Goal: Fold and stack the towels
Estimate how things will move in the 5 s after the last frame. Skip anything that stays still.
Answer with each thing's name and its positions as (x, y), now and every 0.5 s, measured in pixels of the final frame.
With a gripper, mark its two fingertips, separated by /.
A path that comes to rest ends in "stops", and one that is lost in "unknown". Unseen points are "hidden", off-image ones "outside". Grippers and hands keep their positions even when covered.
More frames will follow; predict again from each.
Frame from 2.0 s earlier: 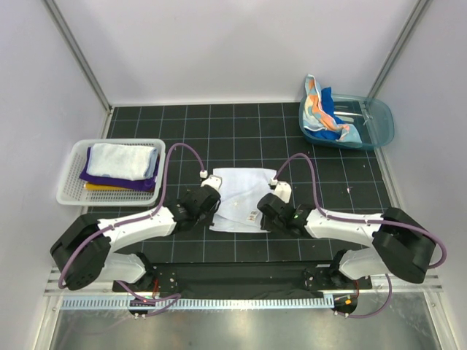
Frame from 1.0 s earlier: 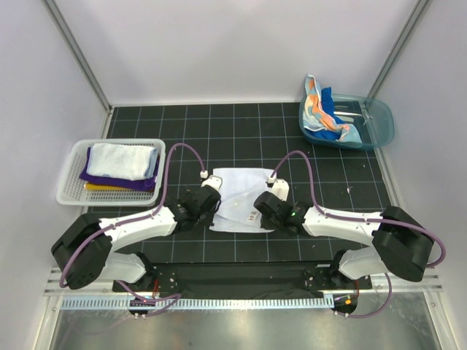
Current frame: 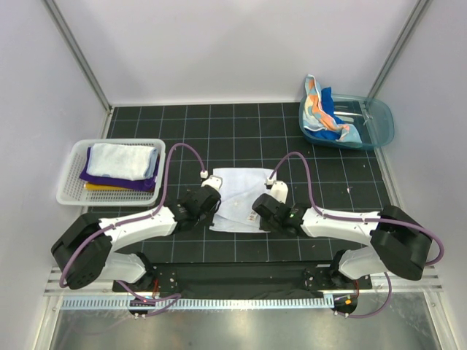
robot's left gripper: (209, 215)/(211, 216) (209, 215)/(211, 216) (209, 215)/(211, 216) (212, 211)/(214, 212) (212, 211)/(214, 211) (213, 212)/(216, 213) (214, 216)/(217, 217) (212, 214)/(218, 216) (205, 196)/(216, 197) (206, 178)/(217, 178) (209, 178)/(219, 177)
robot's right gripper: (261, 223)/(266, 223) (264, 224)/(268, 224) (264, 224)/(266, 224) (266, 222)/(266, 222) (270, 217)/(270, 217) (276, 219)/(276, 219) (278, 224)/(278, 224) (277, 228)/(277, 228) (275, 230)/(285, 230) (276, 185)/(287, 188) (276, 181)/(286, 182)

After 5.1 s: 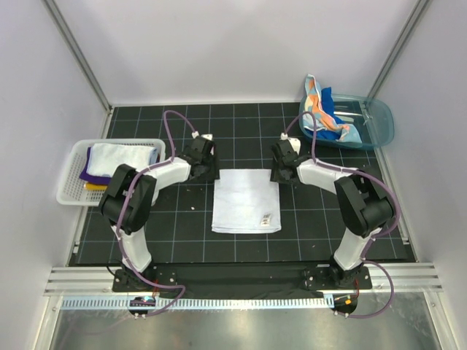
robot's left gripper: (208, 177)/(219, 177) (206, 174)/(217, 174) (208, 170)/(217, 170) (209, 171)/(217, 170) (209, 170)/(216, 170) (210, 169)/(216, 169) (215, 164)/(220, 164) (216, 163)/(221, 163) stops
robot's right gripper: (275, 179)/(285, 180) (270, 174)/(279, 175) (269, 175)/(279, 176) (269, 168)/(279, 169) (270, 170)/(277, 170) (270, 166)/(275, 167) (270, 165)/(276, 165) (271, 165)/(278, 165) (272, 165)/(279, 165) (274, 165)/(274, 165) (274, 164)/(275, 164)

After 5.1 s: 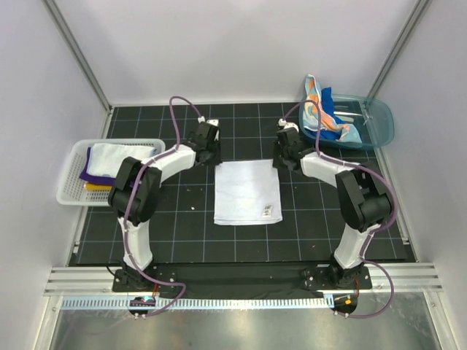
white towel: (247, 192) (248, 198) (249, 205) (248, 209) (248, 210) stops
robot's left gripper: (219, 162)/(219, 162) (219, 168)/(219, 168) (219, 181)/(219, 181) (218, 193)/(218, 193) (216, 197)/(216, 197) (216, 201)/(217, 201) (214, 195)/(217, 195) (222, 206)/(227, 207) (221, 219)/(225, 220) (209, 200)/(226, 201) (205, 205)/(220, 202)
robot's right gripper: (275, 163)/(276, 163) (280, 171)/(281, 171) (282, 183)/(282, 183) (279, 201)/(280, 201) (281, 206)/(282, 207) (279, 213)/(283, 213) (279, 205)/(287, 206) (277, 211)/(283, 212) (281, 221)/(285, 221) (283, 214)/(289, 215) (274, 209)/(279, 209)

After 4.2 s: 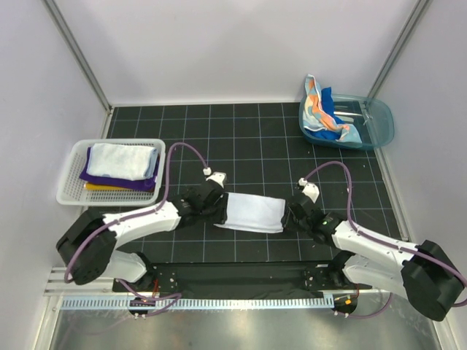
white towel: (250, 213) (249, 213) (248, 213) (248, 213) (248, 213) (232, 208) (185, 181) (154, 162) (146, 155) (142, 152) (138, 151)
robot's left gripper: (217, 215)/(226, 217) (202, 198)/(219, 197) (209, 209)/(224, 206) (215, 209)/(227, 207) (224, 210)/(226, 209) (207, 199)/(207, 199) (164, 169)/(164, 169) (128, 154)/(128, 154) (109, 141)/(109, 141) (106, 140)/(106, 140) (101, 142)/(102, 142)
robot's right gripper: (283, 220)/(288, 221) (282, 208)/(288, 209) (266, 219)/(271, 219) (269, 224)/(274, 225) (271, 225)/(276, 226) (266, 214)/(271, 215) (265, 215)/(270, 215) (262, 216)/(267, 216) (259, 217)/(264, 217) stops

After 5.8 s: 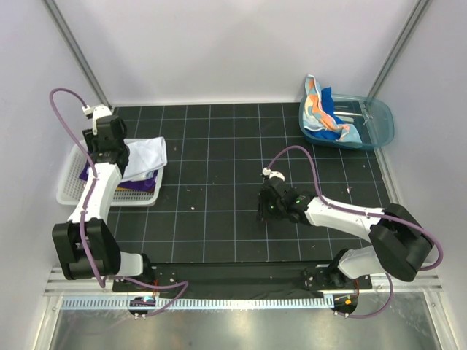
light blue towel with orange dots: (324, 117) (324, 117) (324, 117) (324, 117) (324, 116) (324, 116) (324, 114) (326, 109) (327, 98) (301, 91) (251, 129)
robot's left gripper: (94, 151)/(107, 146) (129, 145)/(141, 140) (178, 161)/(191, 162) (182, 180)/(194, 182) (183, 182)/(195, 184) (184, 183)/(196, 185) (185, 184)/(196, 185) (186, 184)/(196, 185) (186, 184)/(196, 185) (185, 183)/(195, 184) (179, 180)/(189, 182)
robot's right gripper: (258, 218)/(262, 217) (257, 210)/(262, 210) (285, 151)/(294, 154) (319, 97)/(331, 103) (317, 103)/(329, 107) (315, 111)/(324, 114) (320, 111)/(321, 111) (329, 84)/(330, 84) (335, 60)/(336, 61) (309, 36)/(310, 37) (250, 102)/(251, 102)

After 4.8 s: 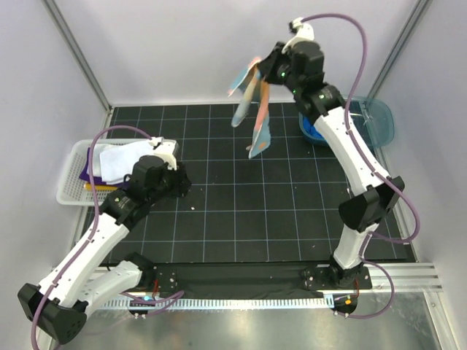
light blue towel with orange dots: (252, 104) (248, 186) (247, 203) stops
robot's left gripper: (180, 181)/(190, 182) (186, 186)/(196, 186) (203, 206)/(213, 205) (207, 196)/(216, 194) (206, 197)/(216, 195) (204, 203)/(214, 202) (205, 206)/(215, 204) (201, 213)/(211, 209) (202, 208)/(210, 204) (204, 208)/(214, 202) (205, 203)/(208, 202)
robot's right gripper: (259, 65)/(260, 65) (274, 206)/(278, 207) (273, 199)/(284, 200) (236, 214)/(246, 211) (233, 216)/(244, 213) (237, 213)/(240, 212) (239, 212)/(241, 212) (234, 214)/(236, 213) (238, 215)/(241, 215) (236, 212)/(238, 212) (230, 213)/(232, 213)

